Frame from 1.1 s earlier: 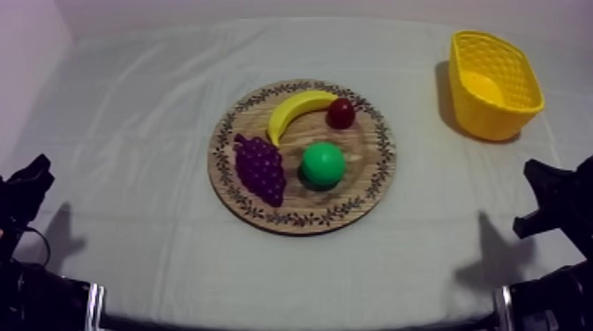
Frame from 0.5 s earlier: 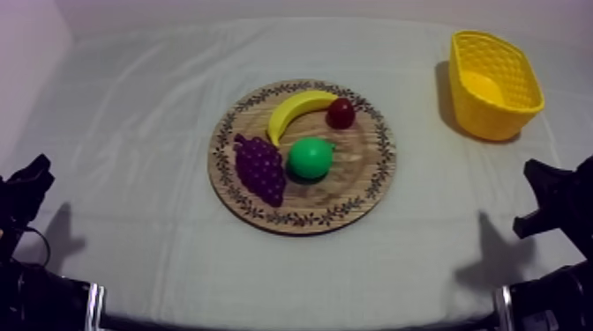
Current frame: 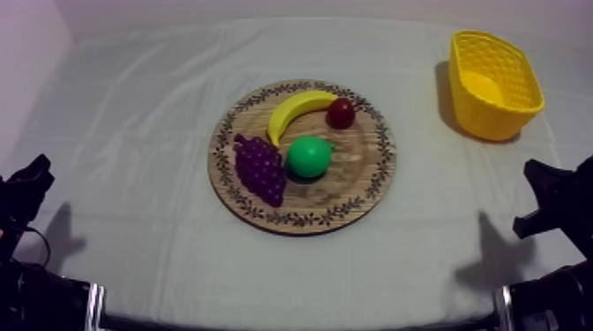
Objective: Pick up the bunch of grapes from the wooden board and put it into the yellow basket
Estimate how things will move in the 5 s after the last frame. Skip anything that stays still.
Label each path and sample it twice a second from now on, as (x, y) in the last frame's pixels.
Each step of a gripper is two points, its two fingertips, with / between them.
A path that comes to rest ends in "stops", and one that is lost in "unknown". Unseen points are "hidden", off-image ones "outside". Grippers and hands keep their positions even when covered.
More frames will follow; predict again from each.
purple bunch of grapes: (260, 169) (260, 169) (260, 169) (260, 169) (260, 169) (260, 169) (260, 169) (260, 169) (260, 169) (269, 159) (315, 110)
right gripper: (525, 169)/(531, 161) (525, 169)/(531, 161) (529, 158)/(535, 149) (533, 115)/(538, 105) (515, 45)/(523, 33) (410, 49)/(447, 34) (313, 65)/(370, 48) (252, 124)/(307, 112) (236, 156)/(297, 143) (236, 163)/(296, 155) (287, 117)/(338, 112)

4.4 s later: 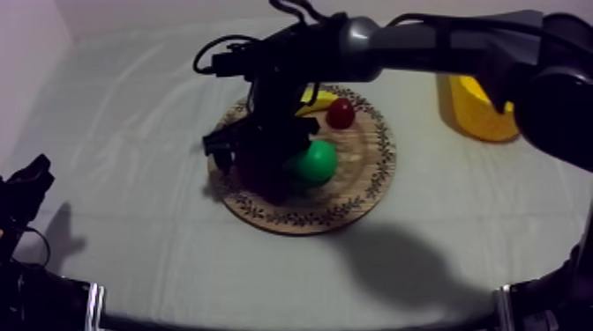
purple bunch of grapes: (260, 169) (306, 120) (351, 71) (397, 22) (488, 19) (496, 95) (488, 95) (483, 94) stops
right gripper: (225, 172)/(288, 164) (277, 126)/(330, 121) (329, 80)/(371, 78) (381, 33)/(412, 35) (473, 27)/(503, 32) (484, 31)/(522, 54) (501, 44)/(536, 62) (521, 86)/(544, 93) (534, 152)/(542, 145) (531, 171)/(536, 162) (530, 172)/(535, 163)

